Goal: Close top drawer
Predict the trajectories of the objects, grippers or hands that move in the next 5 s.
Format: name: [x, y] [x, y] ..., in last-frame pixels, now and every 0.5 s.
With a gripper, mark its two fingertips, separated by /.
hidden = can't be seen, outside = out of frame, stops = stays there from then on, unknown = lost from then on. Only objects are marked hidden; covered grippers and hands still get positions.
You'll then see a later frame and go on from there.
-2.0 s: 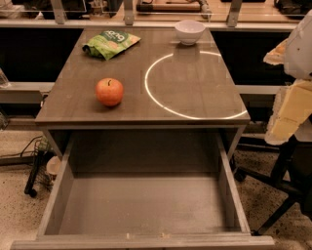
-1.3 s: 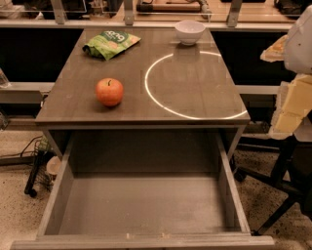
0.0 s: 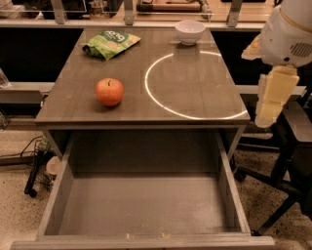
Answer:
robot gripper with yellow fingers: [243, 57]/[262, 124] [242, 55]/[258, 118] [242, 53]/[252, 112] [238, 47]/[244, 107] [230, 55]/[229, 118] [222, 62]/[214, 123] [221, 58]/[214, 104] [241, 51]/[236, 98] [244, 46]/[241, 95] [258, 38]/[257, 92] [293, 24]/[292, 86]

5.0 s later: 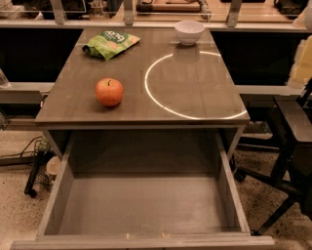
robot gripper with yellow fingers: [293, 24]/[292, 86] [307, 27]/[303, 91] [306, 30]/[306, 97] outside outside outside [276, 140]/[307, 236] [250, 152]/[277, 243] [225, 168]/[251, 248] [212, 178]/[238, 248] [205, 180]/[229, 248]

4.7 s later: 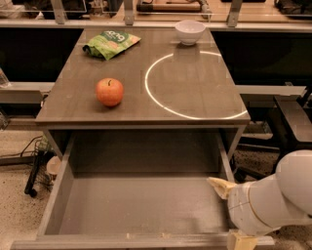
grey top drawer: [144, 191] [144, 191] [144, 190] [144, 185] [144, 176] [144, 170] stops
robot gripper with yellow fingers: [208, 180]/[233, 248] [204, 180]/[226, 248] [198, 187]/[214, 247] [193, 198]/[200, 232] [189, 193]/[191, 205] [188, 180]/[189, 187] [194, 173]/[195, 180] [204, 176]/[208, 211] [209, 194]/[211, 213] [208, 207]/[209, 215] [198, 207]/[199, 213]

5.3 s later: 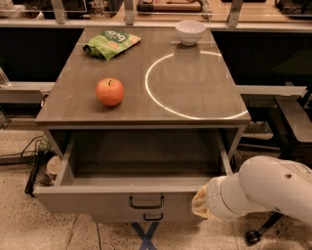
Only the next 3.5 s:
grey top drawer: [144, 170] [144, 167] [144, 163] [145, 158] [145, 155] stops
robot gripper with yellow fingers: [193, 205]/[194, 210] [189, 201]/[190, 206] [186, 188]/[187, 194] [183, 172]/[184, 177] [180, 164]/[181, 169] [177, 159]/[178, 164] [186, 163]/[186, 167] [200, 178]/[201, 183]

